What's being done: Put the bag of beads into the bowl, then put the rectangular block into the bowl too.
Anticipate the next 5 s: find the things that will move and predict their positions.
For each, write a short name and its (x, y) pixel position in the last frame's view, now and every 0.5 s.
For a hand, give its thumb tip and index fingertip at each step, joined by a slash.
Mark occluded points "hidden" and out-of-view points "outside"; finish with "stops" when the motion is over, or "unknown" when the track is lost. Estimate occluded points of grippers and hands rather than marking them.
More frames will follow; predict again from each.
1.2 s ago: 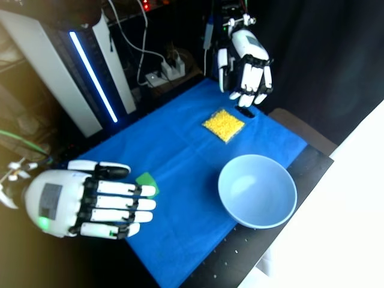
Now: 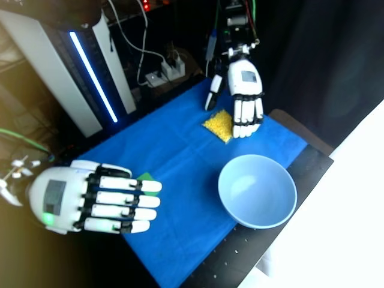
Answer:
bag of yellow beads: (224, 125) (221, 122) (219, 119) (235, 128) (257, 141) (258, 167) (253, 190) (253, 196) stops
left robot hand: (131, 175)/(161, 187) (130, 174)/(160, 187) (130, 172)/(160, 188) (131, 174)/(160, 190) (132, 176)/(162, 192) (135, 179)/(164, 192) (136, 180)/(165, 192) (135, 172)/(165, 187) (135, 171)/(165, 189) (137, 174)/(167, 191) (140, 176)/(170, 190)
right robot hand: (208, 109)/(236, 137) (210, 112)/(233, 131) (213, 114)/(230, 125) (229, 124)/(247, 135) (250, 137)/(268, 148) (254, 154)/(285, 180) (243, 147)/(294, 180) (225, 115)/(270, 139) (214, 100)/(249, 117) (211, 99)/(245, 116) (210, 100)/(244, 117)

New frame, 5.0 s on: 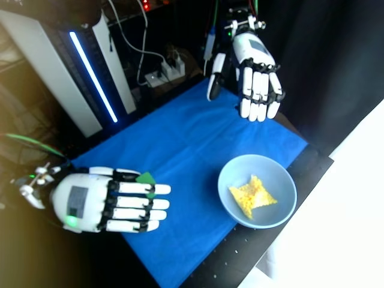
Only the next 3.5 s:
green rectangular block: (147, 185) (147, 182) (146, 179) (174, 178) hidden hidden hidden (247, 176)
left robot hand: (140, 176)/(170, 190) (139, 176)/(169, 185) (137, 176)/(169, 181) (163, 176)/(197, 176) (221, 167)/(251, 164) (233, 149)/(306, 147) (185, 136)/(243, 126) (126, 124)/(151, 104)
right robot hand: (210, 100)/(244, 117) (209, 102)/(242, 119) (208, 104)/(239, 122) (207, 105)/(239, 124) (209, 105)/(241, 124) (211, 106)/(242, 124) (208, 88)/(247, 95) (205, 64)/(253, 58)

